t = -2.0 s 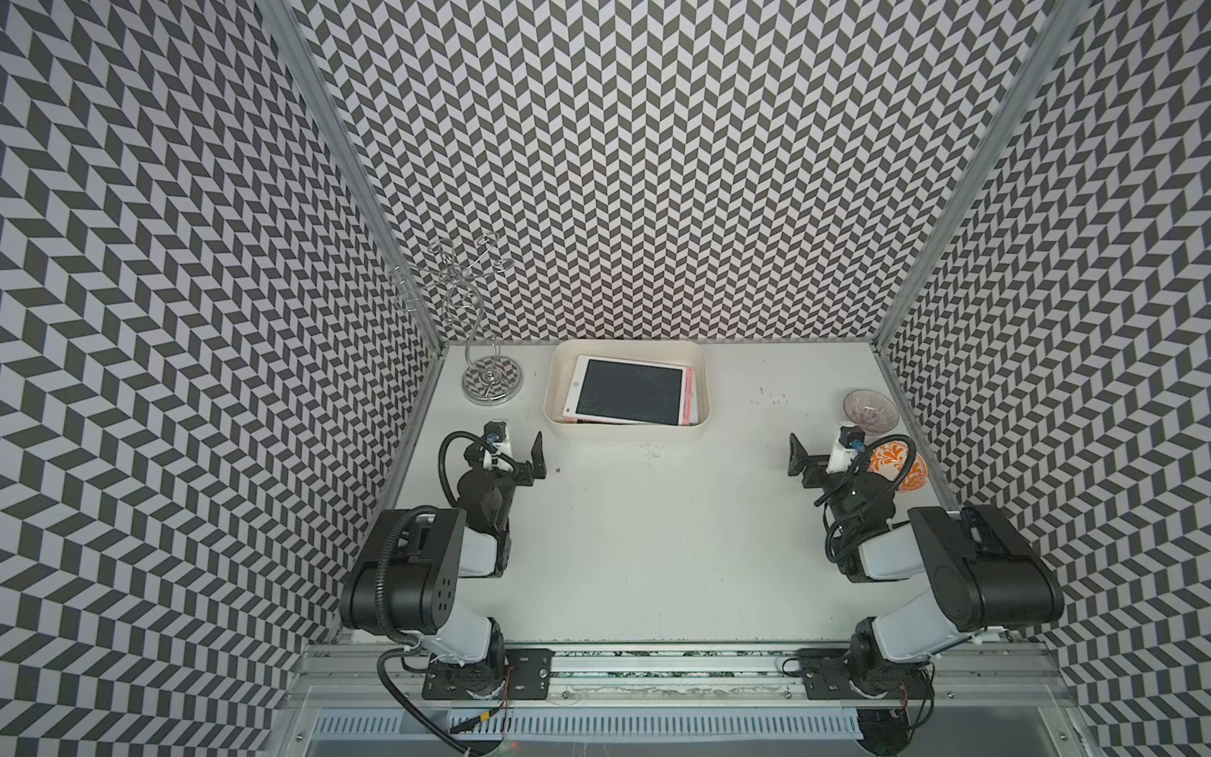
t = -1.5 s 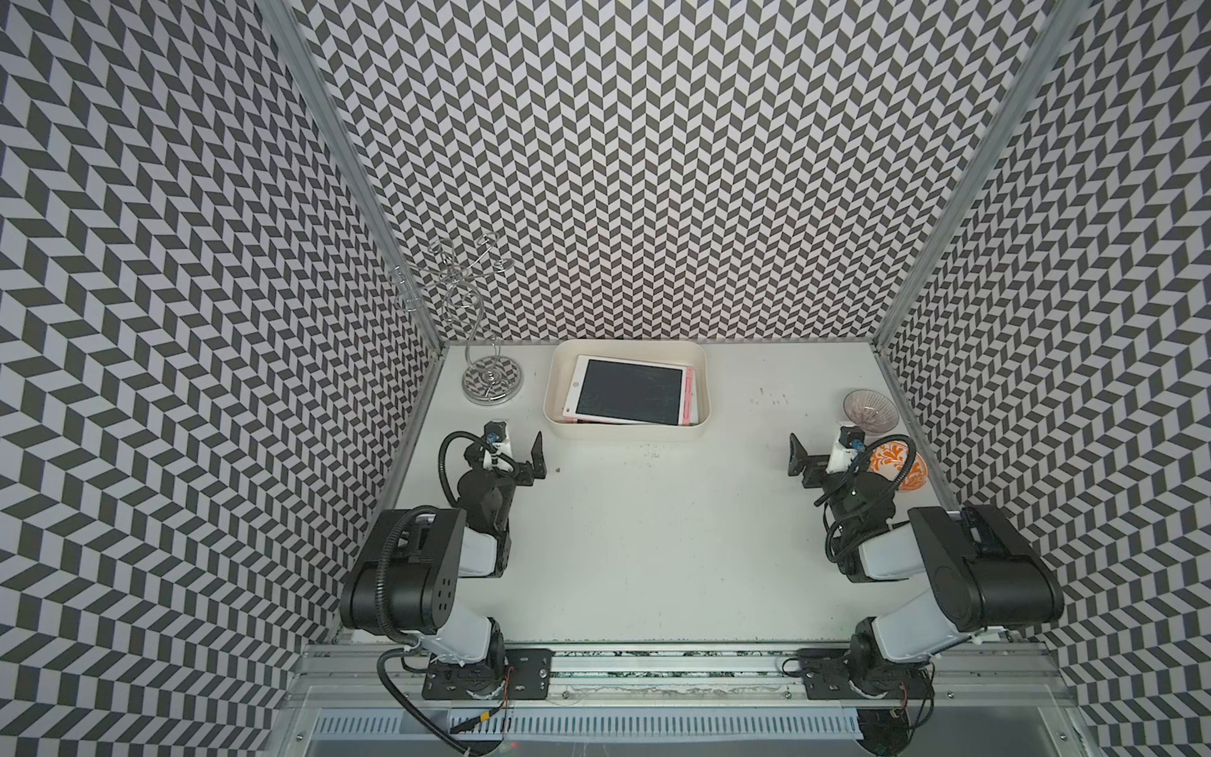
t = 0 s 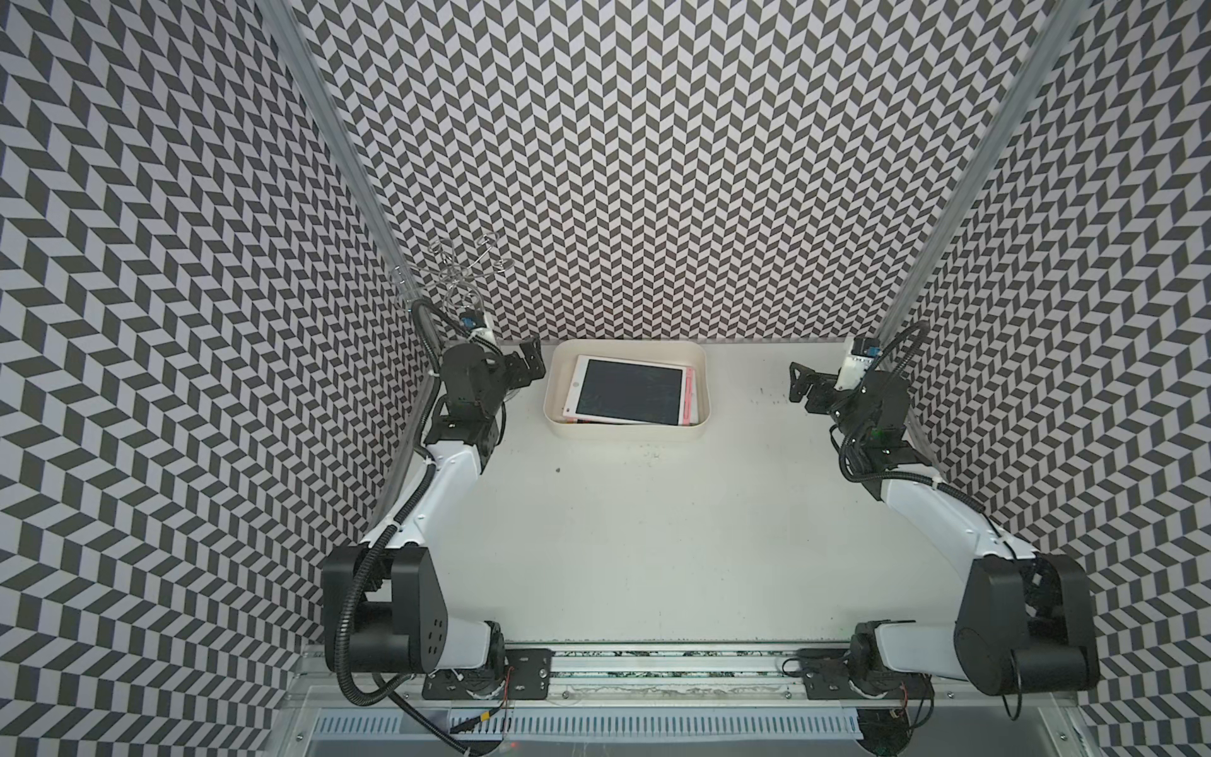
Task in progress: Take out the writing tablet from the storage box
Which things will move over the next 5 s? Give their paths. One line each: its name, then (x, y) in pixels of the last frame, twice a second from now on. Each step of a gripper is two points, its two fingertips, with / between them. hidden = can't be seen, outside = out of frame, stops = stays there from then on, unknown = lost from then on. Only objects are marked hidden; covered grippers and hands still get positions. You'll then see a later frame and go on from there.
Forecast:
robot's left gripper: (490, 350)/(534, 339) (493, 355)/(539, 348) (501, 364)/(546, 360) (511, 378)/(551, 372) (518, 389)/(548, 384) (530, 397)/(555, 393) (542, 395)/(549, 394) stops
robot's right gripper: (790, 366)/(835, 371) (772, 365)/(815, 368) (779, 369)/(822, 375) (722, 351)/(761, 354) (664, 359)/(701, 363) (661, 366)/(699, 373) (660, 376)/(698, 382) (655, 380)/(693, 385) (657, 388)/(695, 395) (654, 389)/(692, 395) (641, 387)/(677, 392)

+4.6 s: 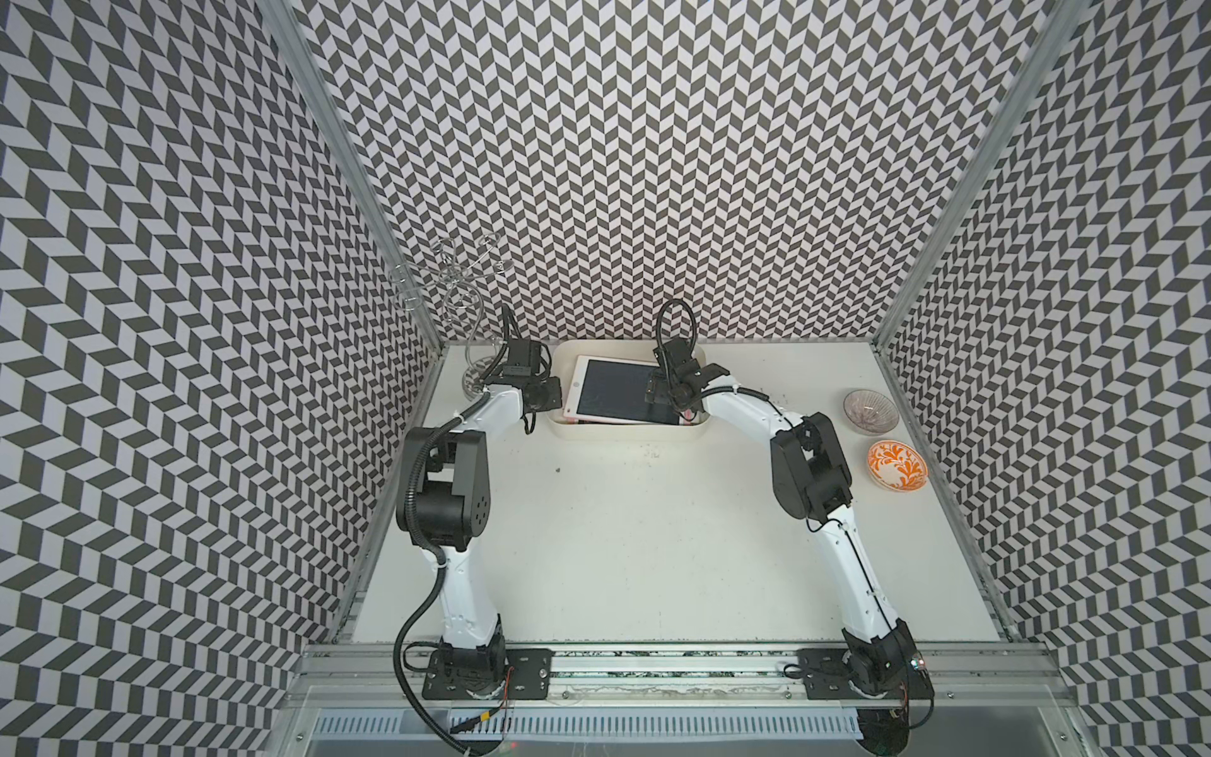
robot's right gripper: (653, 389)/(691, 395) (640, 386)/(675, 392) (648, 387)/(673, 393) (648, 384)/(668, 390) (622, 389)/(639, 396) (643, 368)/(680, 373) (650, 385)/(685, 388) (647, 392)/(679, 395) (646, 388)/(673, 396) (646, 381)/(670, 391) (618, 377)/(637, 387)

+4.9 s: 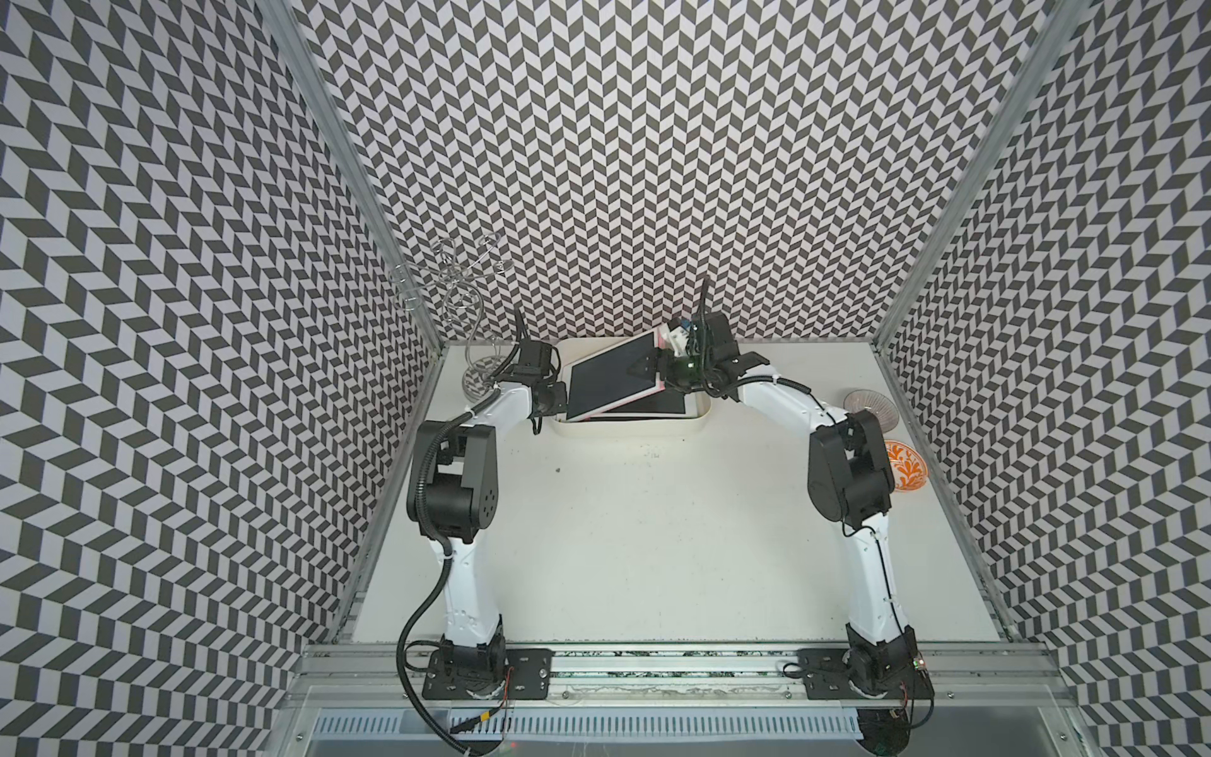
pink-edged writing tablet: (615, 377) (619, 377) (617, 376) (619, 375) (619, 374) (621, 373) (629, 368) (642, 371) (630, 382) (596, 422) (561, 450)
robot's left gripper: (553, 403)/(554, 403) (557, 403)/(557, 403) (557, 403)/(557, 403) (557, 403)/(557, 403) (556, 403)/(557, 403) (557, 403)/(557, 403) (558, 403)/(558, 403) (558, 403)/(563, 401) (540, 382)/(571, 376) (513, 379)/(559, 369) (510, 413)/(556, 402)
robot's right gripper: (627, 370)/(646, 381) (618, 381)/(638, 390) (633, 370)/(655, 379) (643, 368)/(657, 375) (651, 371)/(658, 374) (656, 372)/(658, 373) (663, 363)/(665, 365) (677, 369)/(679, 371) (679, 370)/(681, 371) (639, 433)/(641, 434) (598, 456)/(599, 457)

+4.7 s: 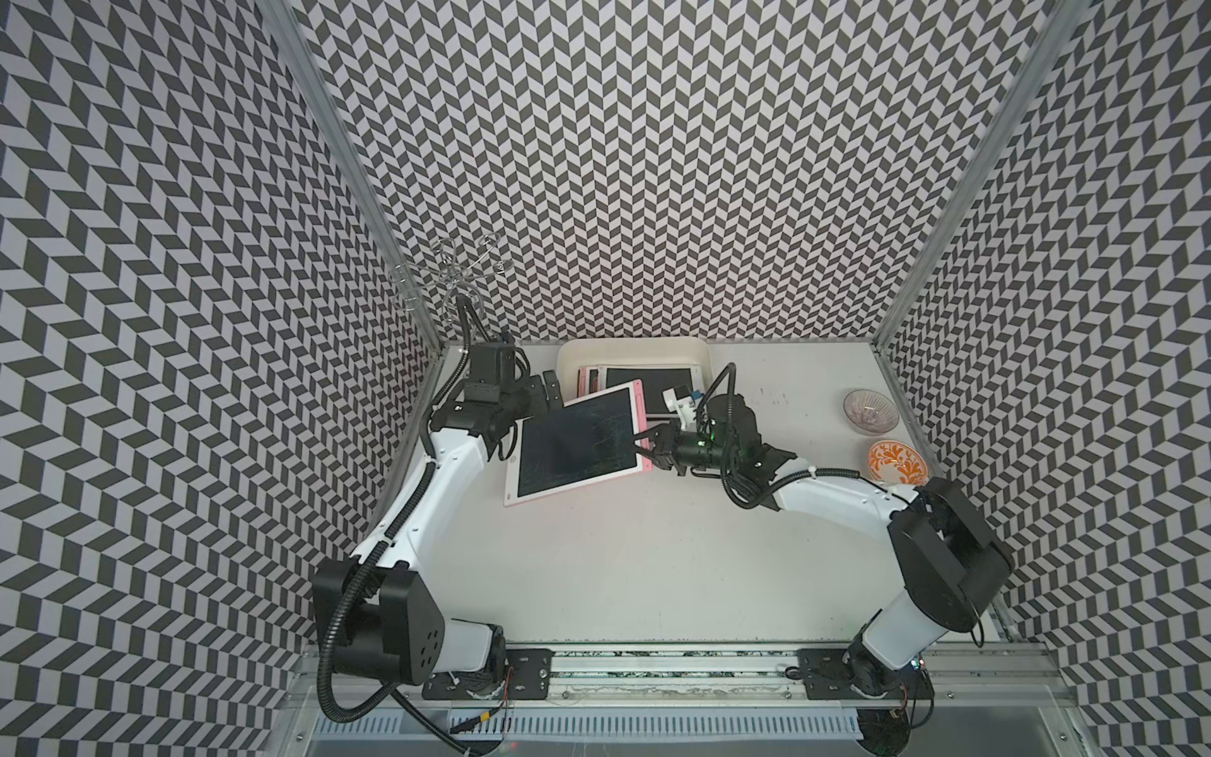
pink-edged writing tablet: (579, 443) (550, 455) (523, 466) (506, 467) (501, 472) (496, 474) stops
robot's left gripper: (510, 395)/(557, 385) (507, 409)/(552, 397) (501, 421)/(545, 406) (500, 428)/(543, 413) (498, 428)/(541, 413) (499, 431)/(542, 416) (497, 434)/(540, 419) (494, 434)/(536, 418) (493, 435)/(533, 418) (543, 411)/(581, 397) (576, 380)/(612, 368)
robot's right gripper: (625, 443)/(626, 445) (584, 466)/(586, 468) (562, 467)/(563, 469) (546, 466)/(549, 470) (544, 467)/(550, 476) (540, 478)/(546, 487) (533, 465)/(548, 481) (536, 465)/(563, 488) (552, 441)/(588, 458) (672, 341)/(712, 352) (689, 356)/(721, 356)

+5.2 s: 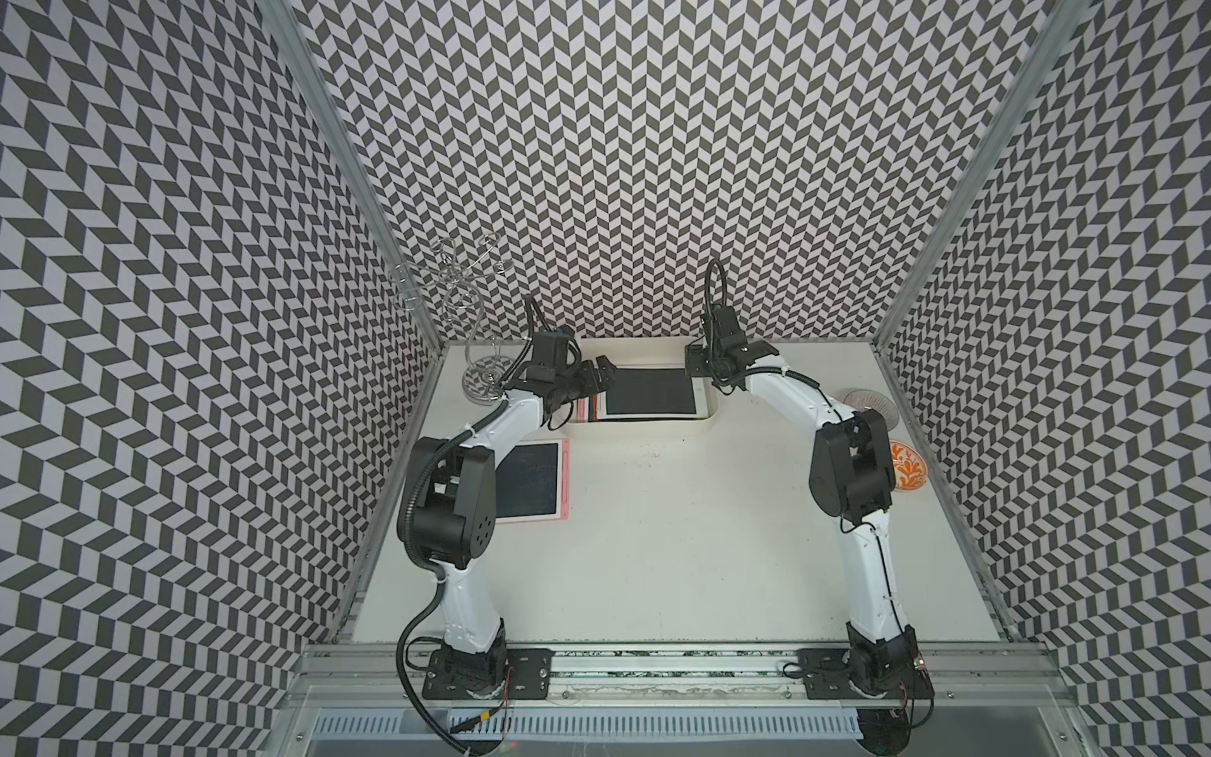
robot's left gripper: (581, 383)/(616, 371) (588, 391)/(622, 379) (592, 393)/(626, 382) (594, 397)/(629, 386) (599, 400)/(633, 390) (599, 400)/(634, 390) (601, 392)/(637, 382) (602, 395)/(638, 386) (606, 389)/(642, 381) (616, 389)/(649, 376) (641, 371)/(670, 356)
robot's right gripper: (689, 359)/(718, 358) (700, 369)/(722, 368) (708, 372)/(716, 371) stops

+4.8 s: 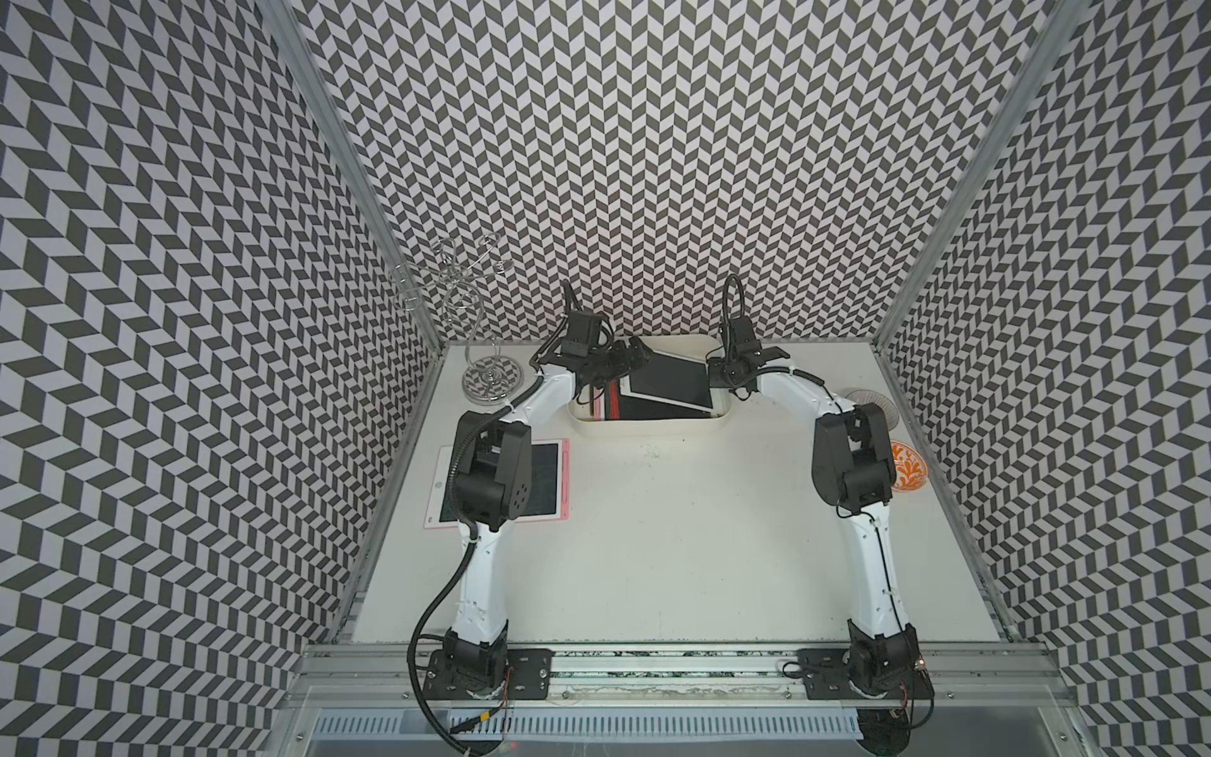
white writing tablet: (670, 380) (666, 379) (664, 378) (665, 377) (663, 373) (654, 369) (646, 366) (640, 369) (635, 372) (636, 412) (635, 452)
robot's left gripper: (624, 370)/(655, 354) (646, 379)/(674, 364) (621, 377)/(649, 365) (622, 373)/(635, 367) (628, 371)/(629, 370) (629, 365)/(630, 365) (615, 354)/(616, 353) (612, 350)/(613, 348) (596, 364)/(598, 363) (589, 408)/(589, 407) (589, 457)/(589, 455)
robot's right gripper: (719, 375)/(721, 375) (714, 375)/(716, 375) (714, 376)/(715, 376) (714, 376)/(715, 376) (714, 376)/(716, 376) (713, 376)/(715, 376) (713, 377)/(714, 377) (710, 375)/(716, 376) (697, 365)/(737, 369) (714, 344)/(758, 352) (712, 392)/(754, 399)

